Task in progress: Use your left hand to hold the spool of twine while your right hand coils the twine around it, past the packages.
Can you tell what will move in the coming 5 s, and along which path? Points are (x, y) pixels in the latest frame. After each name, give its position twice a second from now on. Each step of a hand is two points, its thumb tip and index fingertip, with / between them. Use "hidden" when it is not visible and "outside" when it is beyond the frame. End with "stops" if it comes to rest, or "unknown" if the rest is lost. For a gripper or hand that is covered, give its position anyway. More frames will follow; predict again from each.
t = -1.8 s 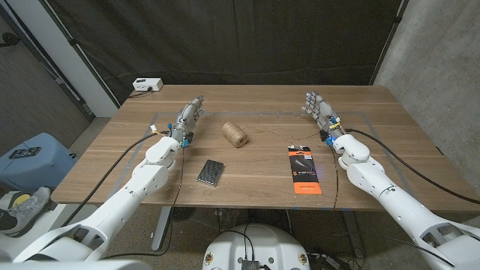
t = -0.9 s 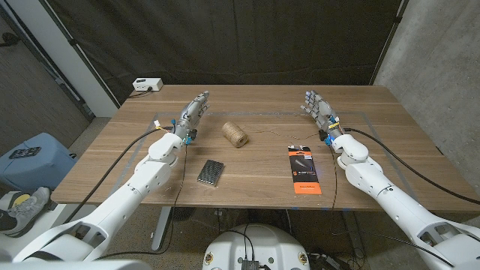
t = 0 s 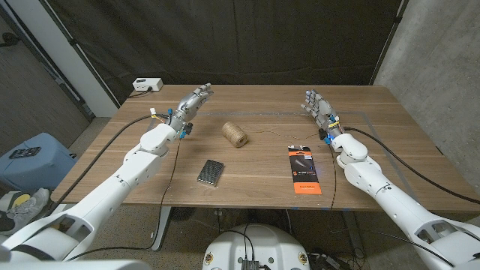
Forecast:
left robot hand: (211, 94)/(210, 84) (210, 92)/(211, 82) (211, 92)/(214, 81) (213, 93)/(217, 80) (214, 96)/(221, 81) (215, 99)/(224, 83) (215, 102)/(226, 84) (215, 103)/(228, 86) (213, 105)/(228, 89) (213, 109)/(230, 92) (214, 112)/(232, 96)
right robot hand: (301, 105)/(307, 92) (301, 104)/(306, 90) (301, 103)/(306, 89) (301, 102)/(307, 88) (301, 101)/(307, 87) (302, 101)/(308, 87) (303, 100)/(309, 87) (303, 100)/(310, 86) (304, 100)/(311, 86) (305, 100)/(313, 86) (307, 100)/(316, 86)

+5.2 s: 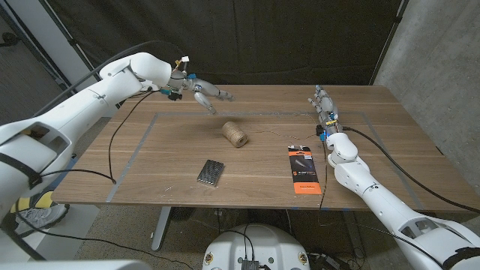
left robot hand: (215, 113)/(233, 97) (214, 116)/(234, 101) (215, 118)/(235, 103) (216, 120)/(236, 106) (216, 122)/(236, 107) (217, 124)/(237, 109) (218, 126)/(237, 110) (219, 128)/(239, 112) (220, 131)/(240, 114) (220, 133)/(241, 116) (221, 136)/(240, 119)
right robot hand: (308, 100)/(317, 86) (311, 99)/(320, 86) (312, 99)/(322, 86) (314, 100)/(323, 87) (315, 100)/(325, 88) (316, 102)/(326, 89) (317, 103)/(327, 91) (319, 106)/(328, 94) (321, 106)/(330, 94) stops

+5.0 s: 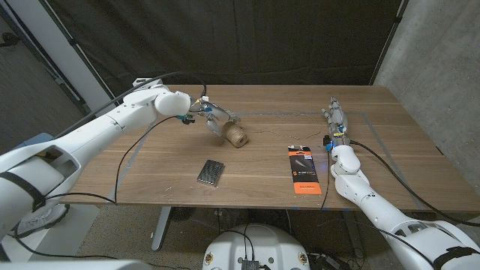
right robot hand: (323, 110)/(332, 97) (323, 112)/(333, 100) (324, 113)/(335, 101) (325, 116)/(336, 104) (326, 117)/(337, 106) (326, 115)/(336, 104) (328, 108)/(337, 97) (329, 102)/(339, 90) stops

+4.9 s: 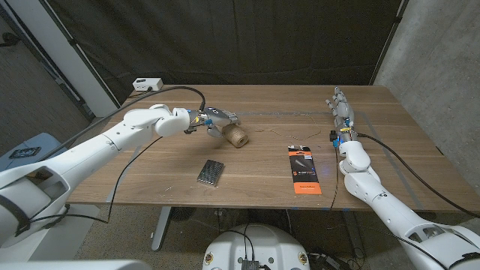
spool of brown twine: (235, 135) (234, 137) (233, 137) (233, 138) (233, 137) (234, 135) (235, 133) (237, 131) (238, 129) (239, 128) (241, 126)
left robot hand: (221, 137)/(239, 124) (221, 138)/(239, 126) (220, 139)/(239, 127) (220, 138)/(239, 127) (220, 137)/(239, 126) (221, 136)/(239, 124) (222, 135)/(240, 123) (225, 132)/(243, 120) (226, 131)/(244, 119) (227, 129)/(244, 117) (229, 128)/(246, 115)
right robot hand: (326, 100)/(337, 88) (326, 103)/(336, 90) (327, 103)/(337, 91) (327, 103)/(337, 91) (325, 102)/(334, 89) (324, 100)/(333, 86) (323, 100)/(332, 87) (324, 101)/(332, 88) (324, 102)/(332, 88) (323, 102)/(330, 89) (318, 101)/(325, 87)

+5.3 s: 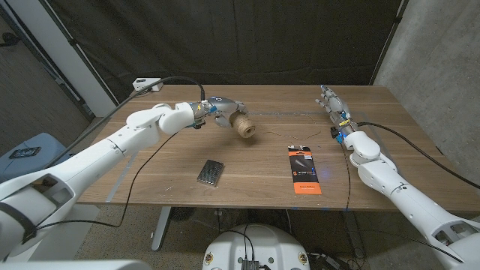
spool of brown twine: (242, 124) (245, 122) (247, 119) (249, 116) (250, 112) (252, 109) (254, 107) (255, 104) (257, 102) (257, 99) (257, 94)
left robot hand: (230, 127)/(247, 114) (233, 124)/(249, 110) (235, 122)/(250, 107) (237, 118)/(252, 104) (238, 115)/(254, 100) (240, 113)/(256, 97) (242, 111)/(257, 95) (243, 109)/(258, 93) (245, 107)/(260, 90) (246, 105)/(260, 87) (245, 100)/(260, 84)
right robot hand: (316, 100)/(322, 86) (312, 100)/(317, 86) (308, 100)/(311, 86) (304, 102)/(306, 88) (302, 103)/(302, 89) (300, 104)/(299, 90) (299, 105)/(297, 91) (297, 106)/(294, 93) stops

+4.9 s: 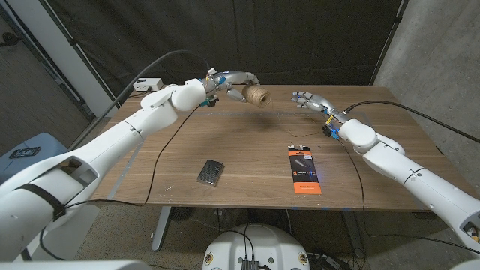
spool of brown twine: (257, 95) (257, 89) (261, 86) (263, 84) (264, 82) (266, 80) stops
left robot hand: (245, 101)/(259, 85) (247, 94)/(260, 79) (250, 93)/(263, 77) (252, 92)/(264, 75) (254, 90)/(266, 73) (256, 88)/(267, 72) stops
right robot hand: (297, 106)/(293, 93) (297, 106)/(293, 93) (296, 107)/(291, 94) (292, 107)/(288, 94) (287, 106)/(282, 94) (280, 104)/(278, 94) (276, 104)/(275, 95) (274, 104)/(272, 95) (274, 104)/(270, 96) stops

